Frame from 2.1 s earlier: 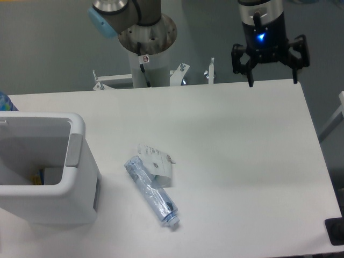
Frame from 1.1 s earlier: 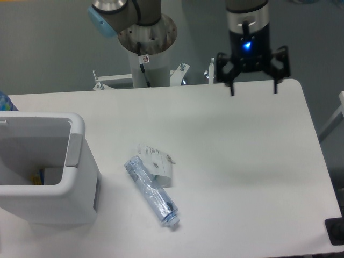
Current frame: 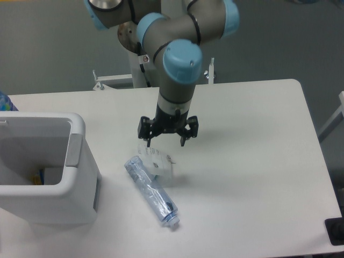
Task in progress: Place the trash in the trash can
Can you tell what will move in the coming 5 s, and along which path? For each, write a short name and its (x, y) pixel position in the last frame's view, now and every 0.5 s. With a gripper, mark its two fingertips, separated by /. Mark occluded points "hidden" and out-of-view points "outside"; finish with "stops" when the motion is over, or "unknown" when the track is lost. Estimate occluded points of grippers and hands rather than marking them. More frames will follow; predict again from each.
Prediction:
white plastic wrapper: (157, 163) (157, 163) (157, 163) (161, 163) (170, 163) (182, 167) (195, 172) (202, 176) (185, 174) (116, 168) (44, 148)
gripper: (180, 144)/(149, 145) (173, 161)/(144, 165) (170, 168)/(142, 173) (164, 170)/(150, 172) (161, 168)/(161, 168) (174, 168)/(174, 168) (196, 171)/(196, 171) (210, 171)/(210, 171) (198, 166)/(198, 166) (118, 151)/(118, 151) (34, 129)/(34, 129)

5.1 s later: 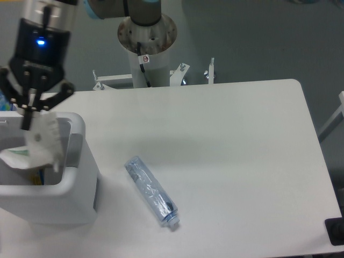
white plastic wrapper: (37, 145) (32, 152) (39, 160) (46, 169) (49, 173) stops
gripper: (25, 128)/(25, 128) (25, 133)/outside (59, 133)/(9, 127) (131, 138)/(85, 140) (183, 173)/(149, 184) (191, 194)/(162, 208) (195, 205)/(168, 220) (189, 213)/(163, 228) (189, 214)/(168, 227) (187, 216)/(170, 226) (184, 216)/(170, 225)

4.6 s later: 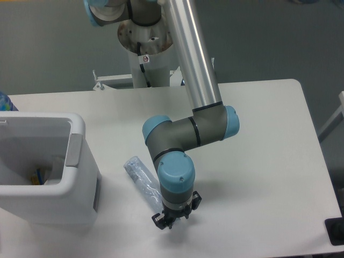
clear plastic bottle: (152, 191) (151, 190) (155, 187) (155, 185) (164, 184) (188, 189) (131, 173) (74, 157) (42, 152) (41, 160) (47, 168)
gripper: (186, 216)/(170, 226) (184, 216)/(171, 224) (181, 216)/(172, 222) (180, 217)/(173, 221) (188, 215)/(181, 219) (230, 216)/(220, 221) (226, 183)/(213, 188) (116, 160)/(99, 162) (26, 181)/(8, 181) (38, 173)/outside (118, 165)/(65, 178)

